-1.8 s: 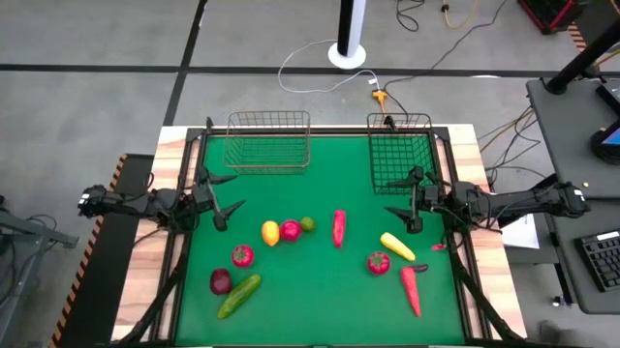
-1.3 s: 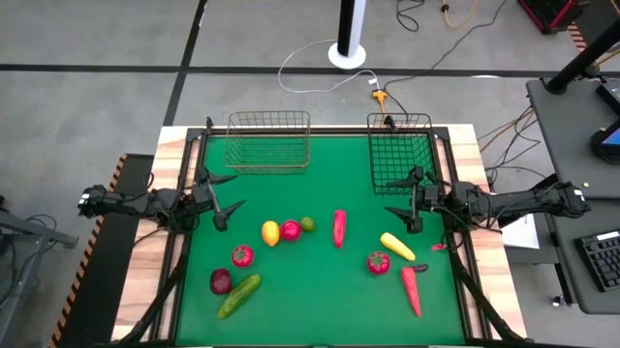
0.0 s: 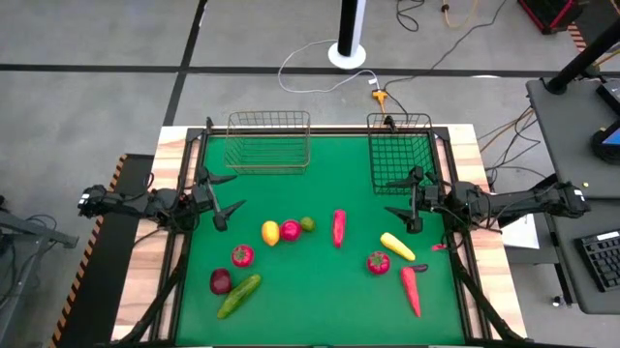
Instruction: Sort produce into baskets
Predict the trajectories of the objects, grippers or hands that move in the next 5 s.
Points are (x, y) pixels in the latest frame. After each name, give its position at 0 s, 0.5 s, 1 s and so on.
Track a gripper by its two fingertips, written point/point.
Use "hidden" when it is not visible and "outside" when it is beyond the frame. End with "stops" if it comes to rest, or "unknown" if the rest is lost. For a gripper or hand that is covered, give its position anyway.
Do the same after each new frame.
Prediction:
robot's left gripper: (238, 178)/(245, 200) (238, 178)/(245, 200) (239, 181)/(243, 200) (246, 192)/(241, 211) (253, 190)/(250, 210) (255, 182)/(253, 203) (270, 201)/(272, 223) (256, 208)/(268, 226) (254, 214)/(270, 230) (260, 220)/(276, 235) (260, 223)/(275, 239)
robot's right gripper: (384, 207)/(384, 185) (384, 207)/(384, 185) (384, 207)/(384, 185) (386, 207)/(384, 186) (409, 215)/(402, 190) (397, 198)/(396, 177) (396, 198)/(400, 182) (404, 198)/(407, 182) (403, 198)/(406, 182) (403, 203)/(405, 188) (403, 203)/(405, 188)

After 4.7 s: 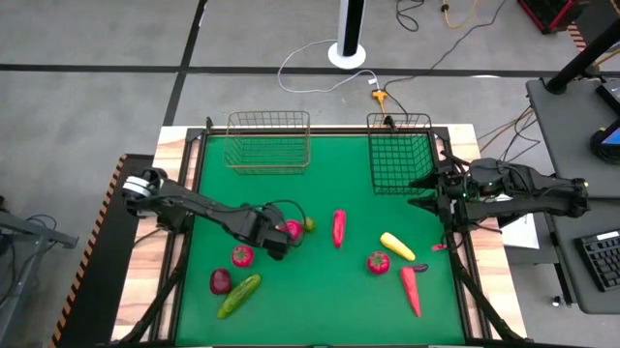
yellow mango: hidden hidden hidden hidden (275, 230) hidden hidden hidden hidden hidden (359, 180)
robot's left gripper: (260, 222)/(276, 237) (261, 225)/(275, 240) (262, 227)/(273, 238) (265, 230)/(271, 236) (265, 225)/(272, 233) (275, 215)/(280, 233) (273, 212)/(278, 229) (275, 215)/(279, 229) (266, 213)/(271, 226) (313, 183)/(320, 200) (357, 172)/(363, 189)
robot's right gripper: (403, 203)/(405, 188) (403, 203)/(405, 188) (403, 203)/(405, 188) (403, 204)/(404, 188) (403, 204)/(404, 188) (402, 204)/(404, 188) (400, 205)/(402, 189) (397, 206)/(400, 190) (398, 206)/(400, 190) (400, 211)/(396, 190) (407, 243)/(394, 219)

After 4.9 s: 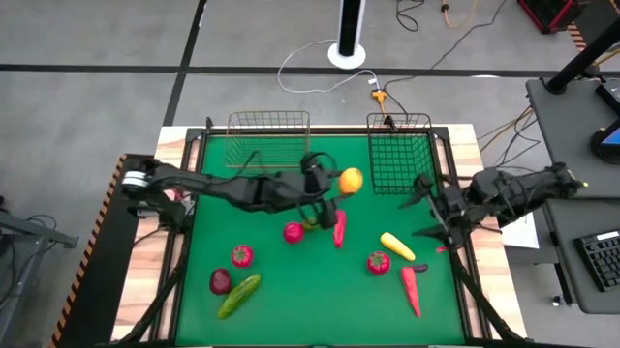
yellow mango: (350, 181) (395, 175) (403, 169) (408, 167) (410, 170) (411, 174) (411, 176) (401, 174) (391, 171) stops
robot's left gripper: (347, 174)/(353, 191) (392, 168)/(398, 184) (399, 162)/(405, 177) (408, 159)/(413, 175) (382, 157)/(389, 170) (379, 158)/(388, 174) (355, 160)/(362, 176) (295, 215)/(300, 229) (273, 222)/(279, 235) (273, 221)/(279, 234) (262, 213)/(268, 226)
robot's right gripper: (405, 238)/(393, 214) (422, 244)/(407, 219) (445, 235)/(428, 210) (450, 233)/(433, 208) (450, 232)/(434, 207) (441, 225)/(428, 199) (395, 210)/(396, 189) (369, 227)/(378, 209) (338, 245)/(345, 222) (326, 242)/(336, 223) (335, 231)/(351, 219)

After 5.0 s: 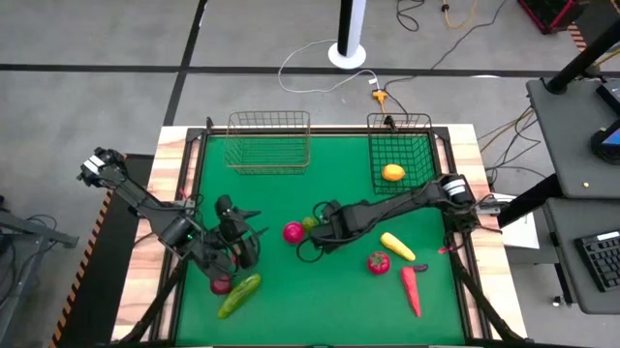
red chili pepper: hidden hidden hidden hidden (285, 136) (281, 142) (274, 151) (268, 160) (265, 163) stops
robot's left gripper: (262, 213)/(268, 226) (261, 213)/(267, 226) (261, 213)/(267, 226) (261, 213)/(267, 226) (257, 210)/(264, 222) (252, 202)/(260, 213) (255, 212)/(263, 223) (256, 226)/(262, 237) (254, 239)/(259, 251) (246, 246)/(253, 266) (237, 244)/(244, 264)
robot's right gripper: (335, 231)/(351, 219) (331, 239)/(347, 228) (336, 238)/(343, 233) (330, 213)/(334, 209) (289, 144)/(291, 139) (288, 149)/(291, 143) (288, 152)/(293, 141) (307, 169)/(312, 153) (344, 222)/(346, 201) (352, 237)/(355, 217) (350, 239)/(353, 217)

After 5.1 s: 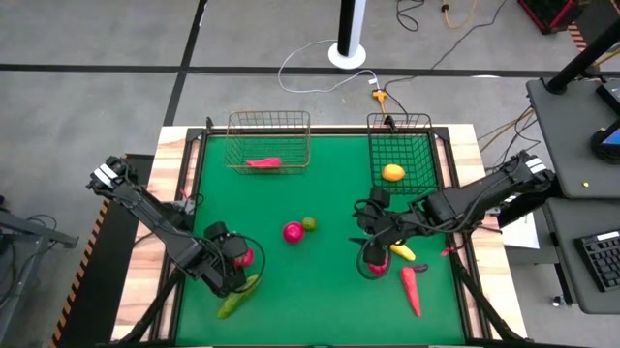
red tomato: (242, 256) (243, 254) (245, 250) (249, 251) (270, 254) (282, 253) (293, 251) (304, 249) stops
robot's left gripper: (237, 244)/(244, 263) (238, 246)/(246, 264) (240, 243)/(247, 259) (245, 245)/(252, 261) (269, 246)/(272, 267) (294, 251)/(292, 273) (305, 244)/(305, 265) (302, 241)/(301, 260) stops
robot's right gripper: (350, 239)/(353, 217) (350, 240)/(353, 218) (350, 240)/(353, 218) (350, 240)/(353, 218) (338, 255)/(336, 232) (339, 271)/(335, 248) (325, 270)/(323, 250) (315, 259)/(315, 240) (311, 260)/(312, 235) (308, 258)/(307, 236) (306, 258)/(305, 238)

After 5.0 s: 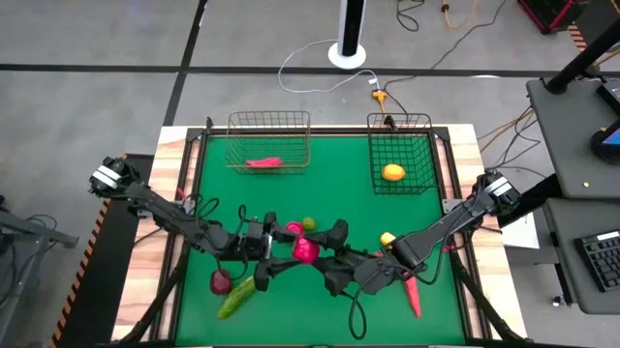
red tomato: (306, 249) (308, 244) (328, 198) hidden hidden hidden hidden (412, 170) stops
robot's left gripper: (304, 238)/(303, 258) (302, 233)/(302, 259) (287, 229)/(290, 252) (287, 226)/(292, 248) (286, 223)/(292, 245) (285, 223)/(292, 245) (285, 222)/(292, 243) (285, 222)/(292, 244) (279, 225)/(285, 248) (273, 227)/(278, 251) (272, 230)/(276, 255)
robot's right gripper: (306, 258)/(305, 238) (308, 253)/(308, 234) (326, 205)/(336, 182) (388, 145)/(407, 135) (387, 140)/(404, 131) (382, 145)/(399, 135) (375, 149)/(392, 138) (371, 147)/(388, 136) (357, 184)/(364, 165) (332, 229)/(333, 204) (320, 239)/(320, 215)

